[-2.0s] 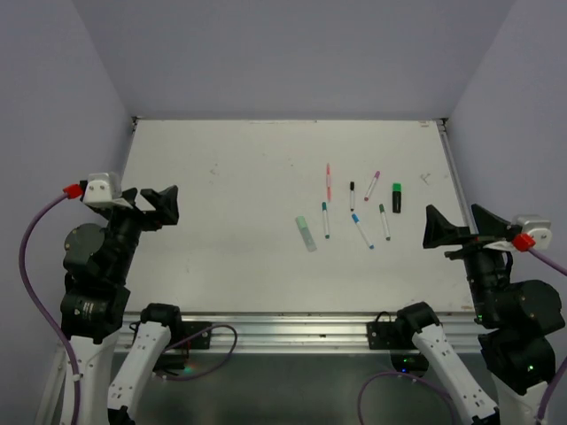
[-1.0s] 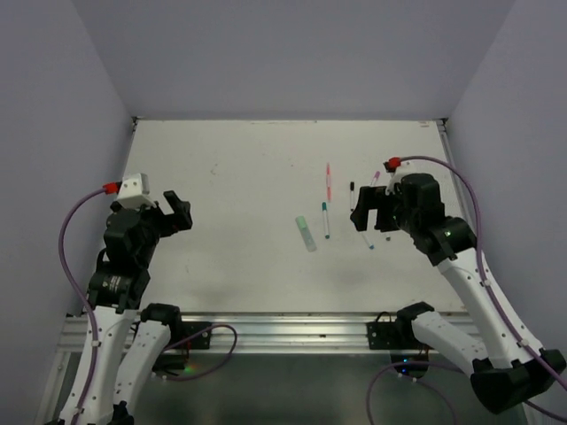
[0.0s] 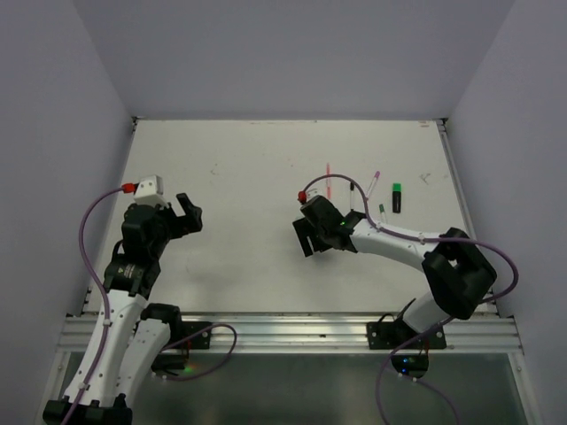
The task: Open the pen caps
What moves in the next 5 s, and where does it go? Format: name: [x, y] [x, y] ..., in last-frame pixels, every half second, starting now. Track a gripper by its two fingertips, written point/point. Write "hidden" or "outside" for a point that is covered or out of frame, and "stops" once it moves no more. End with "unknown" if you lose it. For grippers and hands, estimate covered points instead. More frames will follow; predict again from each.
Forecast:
pale green highlighter: hidden hidden hidden [295, 223] [269, 207] [273, 212] [271, 212] [271, 212] [271, 212] [270, 211] [259, 210]
pale green highlighter cap: hidden hidden hidden [289, 209] [262, 192] hidden hidden hidden hidden hidden hidden
robot's left gripper: [169, 215]/[200, 209] [169, 215]/[200, 208] [172, 214]/[202, 209] [196, 209]/[221, 207] [230, 186]/[252, 187] [258, 192]/[281, 192] [259, 189]/[276, 188] [264, 187]/[273, 187] [265, 188]/[274, 188] [269, 188]/[274, 188] [260, 186]/[264, 189]
robot's right gripper: [306, 247]/[328, 238] [304, 247]/[319, 240] [306, 243]/[312, 241] [297, 234]/[304, 231] [272, 220]/[279, 215] [271, 220]/[277, 215] [272, 223]/[278, 218] [272, 223]/[278, 218] [272, 223]/[278, 218] [269, 229]/[284, 216] [273, 225]/[289, 205]

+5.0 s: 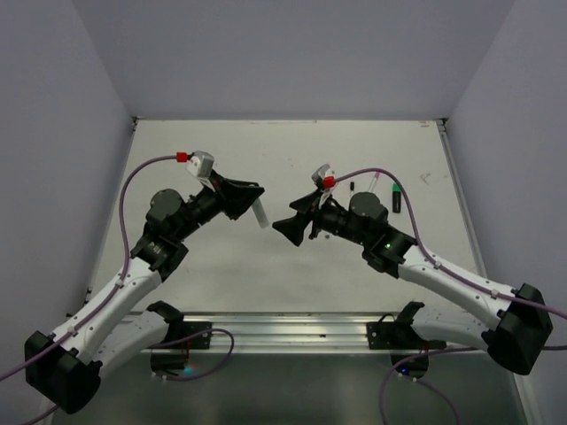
pale green highlighter: [259, 210] [265, 211] [267, 212] [268, 212] [271, 208] [275, 206] [281, 217] [288, 228] [291, 234] [291, 233] [286, 225]
pale green highlighter cap: hidden [260, 196] [261, 196] [262, 197] [267, 193] [269, 188] [257, 186] [244, 183] [237, 191] [238, 186] [239, 187]
robot's left gripper: [259, 185]/[263, 188] [268, 189]/[271, 193] [269, 192]/[271, 196] [272, 193]/[274, 197] [275, 188]/[277, 192] [276, 165]/[278, 170] [246, 123]/[249, 129] [242, 158]/[245, 158] [241, 187]/[244, 185] [235, 178]/[242, 174] [221, 182]/[238, 173]
robot's right gripper: [273, 224]/[289, 205] [260, 236]/[268, 219] [260, 230]/[263, 219] [260, 231]/[260, 227] [262, 228]/[262, 224] [266, 233]/[266, 229] [274, 259]/[274, 256] [282, 247]/[282, 244] [284, 247]/[284, 244] [284, 247]/[285, 244] [280, 237]/[281, 235]

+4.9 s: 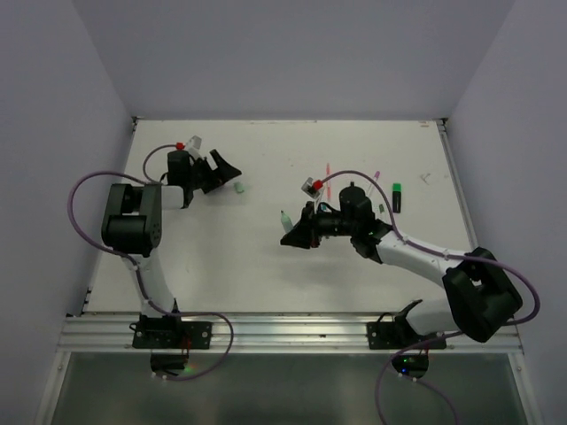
pale green highlighter: [288, 227] [270, 216] [255, 221] [242, 229] stops
white marker with teal end: [325, 221] [325, 221] [325, 221] [325, 221] [325, 221] [325, 221] [322, 222] [304, 223] [285, 225] [279, 229] [276, 230]
teal marker cap: [324, 206] hidden hidden hidden hidden hidden hidden hidden [278, 211] hidden hidden
robot's left gripper: [224, 181]/[240, 172] [182, 177]/[208, 166] [166, 191]/[197, 185] [168, 194]/[198, 188] [167, 195]/[197, 188] [166, 195]/[197, 189] [165, 195]/[195, 189] [182, 195]/[210, 191] [228, 205]/[250, 202] [259, 215]/[277, 213] [262, 211]/[276, 210]
robot's right gripper: [282, 241]/[283, 238] [265, 225]/[268, 224] [249, 230]/[252, 230] [244, 228]/[252, 227] [274, 209]/[287, 206] [320, 214]/[333, 212] [324, 225]/[332, 224] [327, 227]/[328, 227] [289, 231]/[290, 231] [279, 232]/[280, 231] [276, 233]/[277, 232]

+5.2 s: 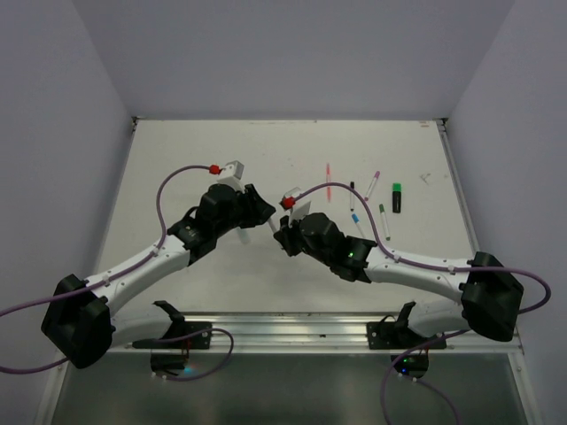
white marker with teal end: [275, 230] [274, 230] [273, 229] [273, 225] [273, 211] [271, 199] [274, 214] [283, 248] [288, 242] [286, 244] [283, 242]
robot's left gripper: [264, 210]/[274, 209] [271, 208]/[274, 207] [273, 207]/[275, 206] [271, 200]/[273, 200] [271, 185]/[273, 185] [266, 172]/[269, 171] [214, 79]/[216, 77] [214, 76]/[217, 75] [253, 160]/[256, 159] [250, 179]/[252, 178] [248, 180]/[251, 179]
robot's right gripper: [276, 233]/[277, 233] [272, 235]/[278, 231] [268, 238]/[273, 235] [268, 233]/[271, 231] [269, 222]/[272, 220] [266, 213]/[269, 212] [276, 256]/[279, 254] [283, 258]/[286, 255] [290, 252]/[293, 250] stops

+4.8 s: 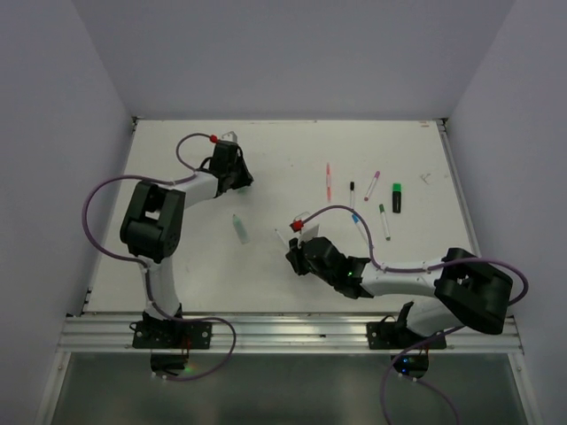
white marker with teal end: [285, 244] [278, 237] [272, 233] [267, 226] [260, 227] stops
white marker with blue end: [363, 233] [363, 233] [363, 233] [363, 233] [363, 233] [363, 233] [363, 233] [363, 233] [363, 233] [357, 233] [335, 235]
robot's left gripper: [249, 180]/[252, 179] [245, 184]/[249, 183] [243, 184]/[251, 182] [232, 157]/[249, 151] [195, 159]/[219, 152] [177, 175]/[206, 169] [172, 190]/[201, 185] stops
robot's right gripper: [287, 254]/[290, 252] [281, 249]/[285, 248] [275, 243]/[279, 241] [268, 234]/[271, 233] [261, 233]/[264, 232] [259, 232]/[268, 230] [274, 223]/[290, 220] [353, 213]/[372, 217] [356, 229]/[374, 232] [354, 233]/[366, 234] [336, 238]/[339, 237]

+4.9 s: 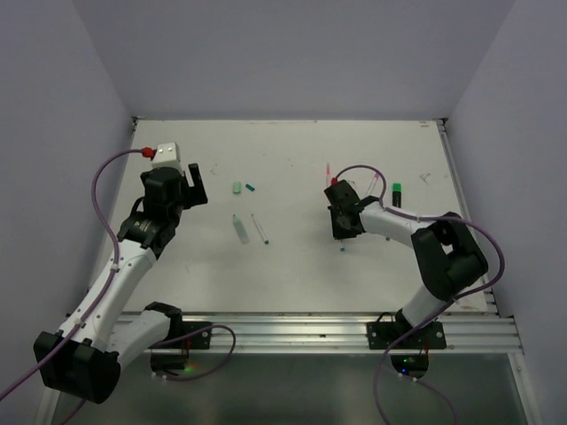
white marker with blue end: [338, 234] [311, 243] [282, 229] [275, 232] [272, 234] [271, 234] [271, 232] [269, 231] [266, 228] [267, 213] [277, 235]
blue marker cap: hidden [305, 226] [276, 209] hidden hidden hidden hidden hidden hidden hidden hidden
robot's left gripper: [171, 190]/[200, 185] [212, 204]/[236, 200] [254, 213]/[275, 210] [266, 211]/[279, 209] [268, 206]/[277, 204] [270, 206]/[276, 205] [272, 205]/[275, 205] [270, 203]/[273, 202] [267, 201]/[269, 200] [268, 176]/[271, 176] [236, 114]/[239, 113]
robot's right gripper: [339, 237]/[342, 236] [310, 244]/[313, 243] [280, 231]/[283, 230] [274, 233]/[276, 232] [271, 236]/[274, 234] [271, 235]/[273, 234] [269, 236]/[274, 233] [266, 241]/[278, 234] [264, 238]/[267, 236] [264, 222]/[267, 220] [275, 244]/[278, 242]

